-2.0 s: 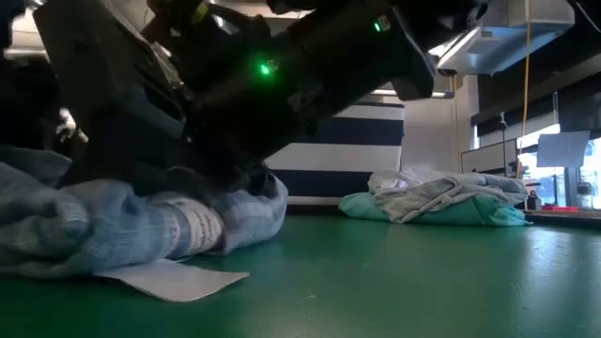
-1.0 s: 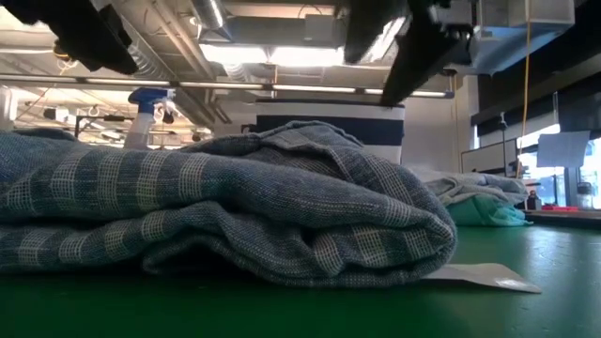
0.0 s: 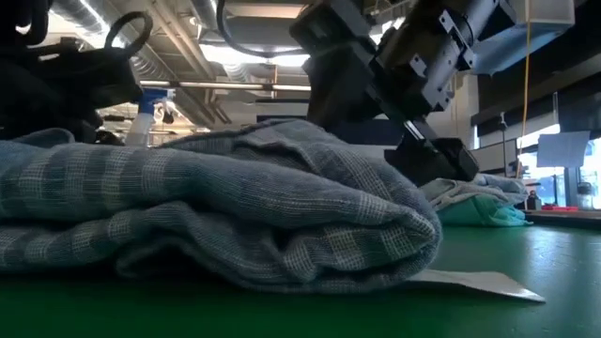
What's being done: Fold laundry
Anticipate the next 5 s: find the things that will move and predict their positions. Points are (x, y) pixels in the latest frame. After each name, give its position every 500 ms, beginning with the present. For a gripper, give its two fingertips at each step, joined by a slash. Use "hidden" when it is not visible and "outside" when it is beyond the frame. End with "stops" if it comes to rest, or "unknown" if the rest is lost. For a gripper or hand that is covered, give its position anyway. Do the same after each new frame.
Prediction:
blue plaid garment: (208, 210) (194, 207) (179, 205) (164, 202) (193, 207) (221, 211) (230, 211) (239, 211) (221, 216) (182, 202) (142, 189)
robot's left gripper: (125, 238)/(113, 243) (131, 245)/(120, 249) (131, 245)/(120, 250) (132, 244)/(121, 249) (133, 244)/(122, 248) (135, 243)/(125, 247) (138, 241)/(128, 244) stops
robot's right gripper: (301, 167)/(361, 218) (330, 193)/(388, 232) (317, 220)/(378, 261) (227, 201)/(291, 266) (311, 161)/(363, 221) (387, 64)/(432, 150) (354, 118)/(416, 187) (319, 155)/(392, 222) (269, 175)/(347, 247) (171, 147)/(245, 257) (193, 133)/(243, 231)

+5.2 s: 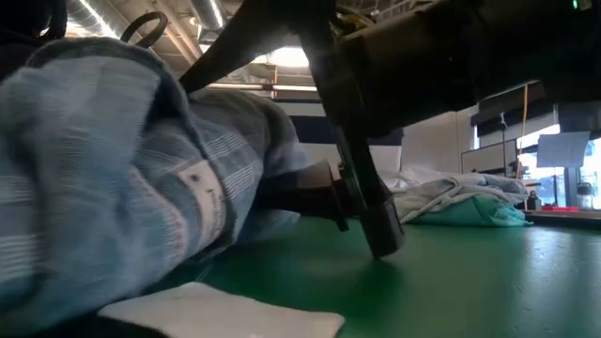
blue plaid garment: (127, 183) (126, 172) (135, 154) (165, 162) (226, 185) (302, 193) (399, 177) (469, 164) (434, 160) (425, 155) (425, 163)
robot's left gripper: (140, 242)/(129, 242) (140, 242)/(129, 242) (140, 242)/(129, 242) (143, 239)/(132, 239) (139, 190)/(122, 186) (142, 101)/(130, 85) (179, 114)/(176, 102) (202, 128)/(206, 120) (206, 134)/(211, 128) stops
robot's right gripper: (180, 102)/(223, 200) (148, 68)/(191, 181) (162, 55)/(197, 160) (164, 105)/(201, 189) (173, 162)/(179, 175) (365, 138)/(369, 145) (478, 105)/(478, 109) (457, 114)/(455, 115) (430, 137)/(429, 138) (420, 133)/(420, 134) (432, 145)/(435, 143)

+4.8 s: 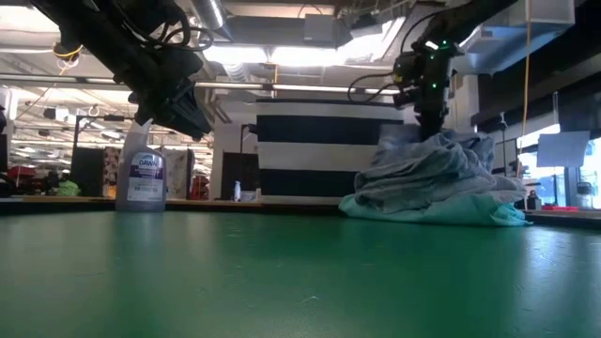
blue plaid garment: (425, 162) (424, 164) (423, 166) (376, 156) (318, 143) (304, 141) (298, 143) (300, 148) (303, 150) (303, 150) (299, 157)
light gray patterned garment: (446, 192) (446, 192) (446, 192) (406, 189) (356, 186) (343, 185) (342, 185) (305, 177) (280, 172) stops
teal garment: (435, 209) (435, 209) (435, 209) (394, 211) (344, 213) (330, 214) (328, 215) (303, 213) (287, 211) stops
robot's left gripper: (203, 136)/(210, 131) (203, 137)/(210, 131) (203, 137)/(210, 131) (204, 136)/(211, 131) (214, 119)/(221, 112) (256, 86)/(264, 78) (287, 147)/(298, 138) (263, 185)/(260, 190) (275, 104)/(276, 102) (302, 118)/(306, 114) (287, 187)/(287, 188)
robot's right gripper: (424, 150)/(424, 150) (427, 121)/(436, 121) (423, 167)/(435, 168) (419, 207)/(432, 208) (340, 184)/(358, 198) (350, 100)/(359, 117) (378, 140)/(386, 152) (388, 183)/(397, 200) (417, 121)/(422, 137) (393, 103)/(406, 126) (353, 151)/(384, 178)

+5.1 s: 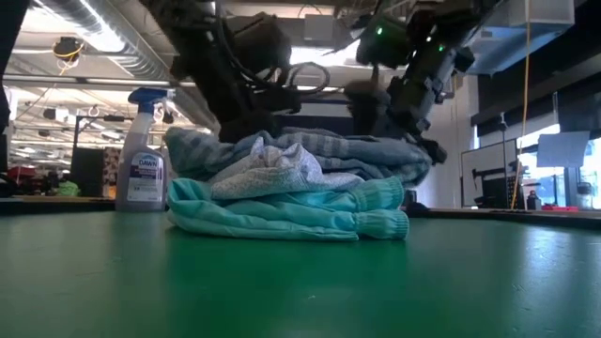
blue plaid garment: (298, 159) (297, 166) (295, 161) (280, 158) (280, 160) (275, 158) (275, 155) stops
light gray patterned garment: (280, 174) (280, 176) (280, 174) (253, 175) (250, 175) (250, 175) (252, 175) (253, 175) (255, 175) stops
teal garment: (287, 211) (287, 211) (287, 211) (260, 212) (255, 212) (255, 212) (258, 213) (261, 213) (263, 213) stops
robot's left gripper: (282, 196)/(283, 198) (284, 206)/(284, 209) (285, 207)/(285, 208) (283, 208)/(284, 209) (284, 200)/(284, 201) (231, 109)/(234, 108) (222, 70)/(227, 64) (220, 70)/(237, 46) (198, 84)/(229, 42) (139, 183)/(195, 149) (125, 239)/(184, 205)
robot's right gripper: (348, 163)/(383, 189) (344, 199)/(386, 220) (328, 207)/(364, 251) (288, 214)/(320, 255) (299, 231)/(315, 250) (297, 224)/(312, 241) (296, 221)/(308, 238) stops

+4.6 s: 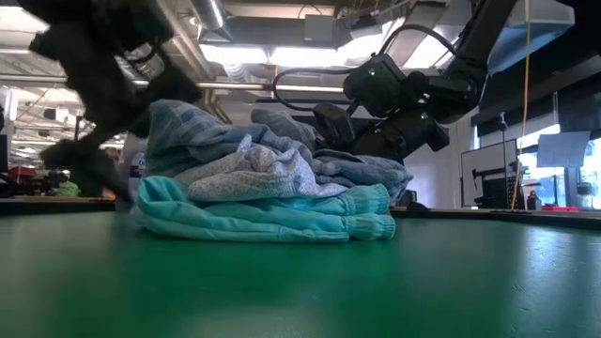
blue plaid garment: (274, 151) (277, 152) (279, 152) (286, 152) (303, 129) (328, 76) (330, 35) (323, 69) hidden hidden hidden
light gray patterned garment: (256, 175) (259, 175) (261, 175) (265, 174) (285, 155) (313, 106) (313, 54) (312, 82) hidden hidden hidden
teal garment: (265, 214) (267, 214) (268, 215) (271, 215) (290, 198) (317, 148) (315, 86) hidden hidden hidden hidden
robot's left gripper: (133, 201)/(190, 167) (130, 238)/(187, 204) (157, 246)/(207, 207) (196, 251)/(226, 219) (246, 183)/(253, 174) (300, 76)/(305, 68) (305, 28)/(307, 21) (303, 59)/(305, 54) (304, 128)/(307, 124) (297, 136)/(305, 129) (293, 126)/(301, 121)
robot's right gripper: (296, 221)/(307, 237) (297, 221)/(307, 238) (296, 221)/(307, 237) (297, 222)/(308, 238) (303, 184)/(312, 199) (332, 86)/(338, 101) (332, 35)/(338, 47) (330, 67)/(337, 75) (331, 136)/(339, 143) (335, 146)/(351, 156) (343, 134)/(361, 143)

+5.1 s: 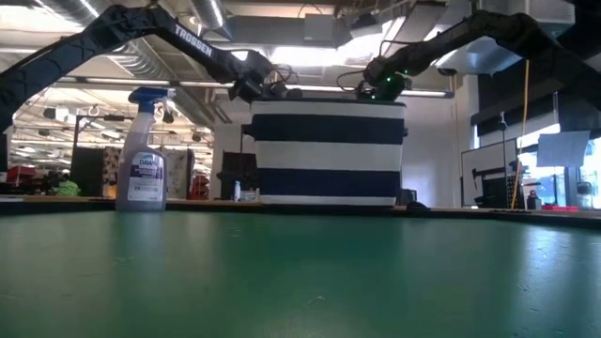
robot's left gripper: (292, 127)/(300, 122) (284, 123)/(292, 119) (270, 108)/(280, 104) (273, 101)/(283, 96) (270, 54)/(279, 48) (255, 29)/(263, 20) (239, 44)/(243, 30) (210, 63)/(206, 46) (176, 103)/(169, 85) (167, 94)/(157, 77) (165, 92)/(154, 75)
robot's right gripper: (344, 133)/(361, 142) (344, 130)/(362, 139) (354, 117)/(372, 124) (374, 107)/(393, 108) (382, 63)/(394, 65) (412, 46)/(414, 48) (434, 63)/(435, 65) (444, 94)/(444, 98) (458, 106)/(457, 110) (462, 114)/(461, 118) (461, 119)/(460, 122)

